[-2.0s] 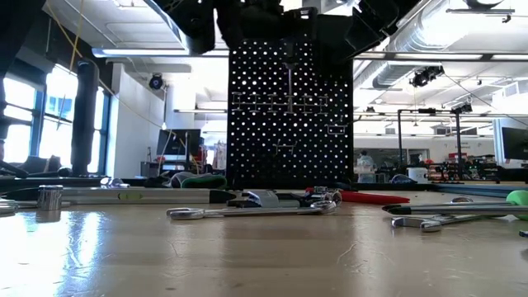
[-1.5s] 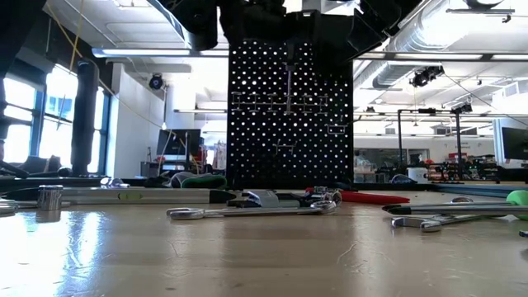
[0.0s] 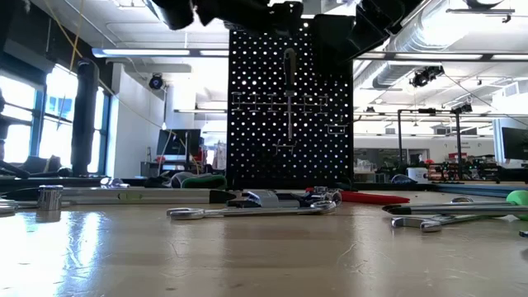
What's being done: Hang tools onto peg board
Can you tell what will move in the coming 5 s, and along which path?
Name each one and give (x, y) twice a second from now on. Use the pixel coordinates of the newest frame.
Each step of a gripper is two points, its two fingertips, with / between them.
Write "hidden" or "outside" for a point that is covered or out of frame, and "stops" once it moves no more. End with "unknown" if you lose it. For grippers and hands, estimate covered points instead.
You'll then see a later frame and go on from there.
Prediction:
green and black screwdriver: (510, 205) (510, 205) (510, 205) (510, 205) (510, 205) (510, 205) (510, 204) (505, 200) (461, 167) (370, 98) (279, 30)
robot's left gripper: (281, 26)/(294, 27) (264, 41)/(274, 43) (233, 102)/(236, 101) (204, 117)/(202, 113) (195, 115)/(189, 107) (200, 107)/(194, 97) (204, 102)/(198, 92) (204, 104)/(198, 95) (223, 86)/(218, 76) (257, 70)/(251, 53) (255, 60)/(249, 36)
robot's right gripper: (335, 61)/(338, 62) (349, 67)/(348, 72) (336, 128)/(333, 130) (320, 159)/(321, 156) (388, 175)/(378, 173) outside outside outside outside (409, 109)/(398, 102) (325, 66)/(317, 58)

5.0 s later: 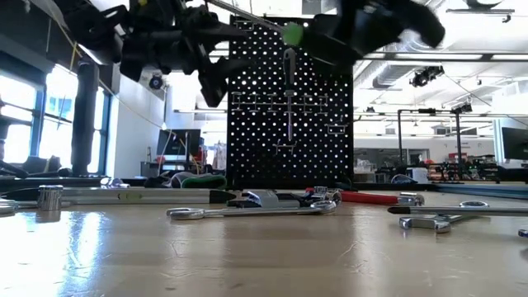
green and black screwdriver: (279, 30) (239, 34) (220, 23) (214, 42) (216, 61) (215, 62) (226, 56) (246, 41) (257, 21) (271, 30) (274, 41)
chrome socket: (411, 200) (416, 200) (421, 200) stops
robot's left gripper: (255, 60)/(249, 36) (258, 61)/(253, 34) (257, 51)/(251, 22) (265, 58)/(261, 28) (268, 56)/(264, 38) (266, 37)/(260, 20) (263, 30)/(256, 15) (252, 5)/(253, 1) outside outside (275, 12)/(280, 11)
robot's right gripper: (325, 66)/(317, 58) (279, 68)/(272, 57) (260, 51)/(253, 38) (253, 62)/(246, 48) (262, 66)/(254, 53) (282, 50)/(274, 28) (310, 40)/(306, 23) (346, 61)/(345, 50) (355, 104)/(355, 92) (364, 124)/(363, 110) (360, 126)/(359, 112)

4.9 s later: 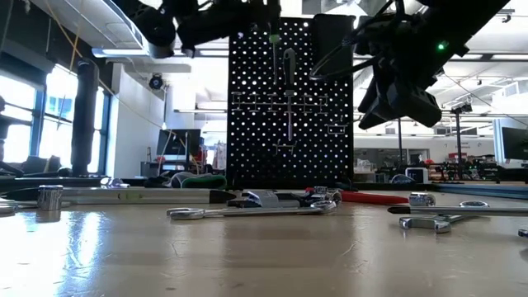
green and black screwdriver: (274, 40) (273, 46) (275, 63) (273, 74) (270, 90) stops
gray and black Phillips screwdriver: (518, 212) (518, 212) (518, 212) (518, 212) (518, 212) (518, 212) (518, 212) (518, 212) (518, 212) (515, 212) (502, 212)
robot's left gripper: (274, 10)/(279, 9) (274, 17)/(279, 17) (277, 35)/(283, 35) (274, 48)/(281, 46) (276, 51)/(284, 50) (270, 53)/(278, 52) (256, 59)/(261, 58) (254, 55)/(257, 52) (266, 36)/(263, 28) (313, 64)/(307, 56) (342, 95)/(337, 90)
robot's right gripper: (360, 125)/(359, 112) (361, 126)/(360, 112) (359, 125)/(359, 112) (360, 125)/(359, 112) (368, 129)/(366, 116) (392, 107)/(386, 101) (435, 106)/(419, 107) (513, 88)/(481, 99) outside outside outside

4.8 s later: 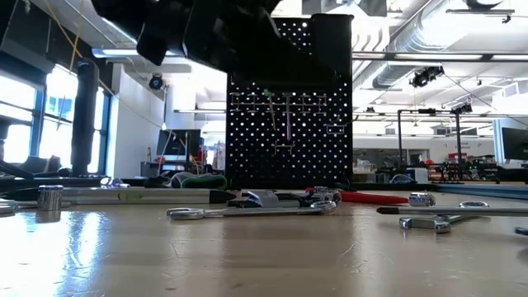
gray and black Phillips screwdriver: (510, 212) (490, 211) (470, 210) (453, 194) (450, 191) (431, 195) (401, 194) (374, 191) (361, 196) (351, 204) (349, 182)
chrome combination wrench: (448, 217) (448, 217) (448, 217) (448, 217) (448, 217) (445, 217) (437, 216) (425, 216) (417, 215) (411, 214) (410, 213)
black metal pliers: (524, 232) (516, 231) (507, 230) (494, 230) (488, 229) stops
robot's left gripper: (338, 84)/(333, 78) (342, 101)/(338, 97) (342, 101)/(338, 98) (342, 101)/(338, 97) (342, 101)/(339, 97) (345, 93)/(334, 82) (373, 165)/(365, 157) (367, 178)/(362, 176) (365, 180)/(360, 179) (363, 182)/(359, 183) (366, 147)/(359, 141)
robot's right gripper: outside outside outside outside outside outside (514, 209)/(495, 201) (488, 211)/(472, 203) (460, 227)/(439, 215) (450, 245)/(437, 234) (445, 195)/(434, 189)

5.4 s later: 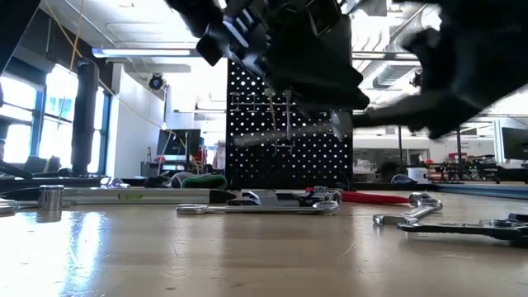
gray and black Phillips screwdriver: (334, 126) (303, 51) (284, 64) (279, 77) (283, 80) (288, 69) (265, 40) (236, 7) (233, 2) (207, 3) (197, 7)
robot's left gripper: (364, 101)/(356, 82) (366, 58)/(353, 24) (366, 58)/(355, 24) (365, 65)/(360, 45) (370, 60)/(364, 43) (366, 44)/(360, 31) (332, 2)/outside outside outside outside outside
robot's right gripper: (423, 128)/(410, 124) (385, 70)/(371, 69) (346, 65)/(336, 62) (345, 66)/(335, 63) (363, 56)/(347, 55) (436, 20)/(414, 27) (455, 27)/(434, 30) (465, 18)/(443, 19) (482, 10)/(458, 14) stops

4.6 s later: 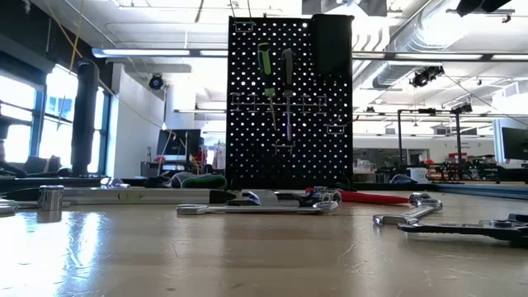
gray and black Phillips screwdriver: (200, 3) (196, 7) (202, 14) (215, 22) (228, 30) (233, 36) (233, 40) (233, 44) (237, 58) (238, 61) (246, 75)
robot's left gripper: outside outside outside (237, 4)/(242, 1) (239, 6)/(244, 3) (230, 9)/(236, 7) (229, 23)/(233, 20) (235, 24)/(240, 20) (238, 37)/(244, 34) (241, 41)/(247, 39) (253, 56)/(260, 54)

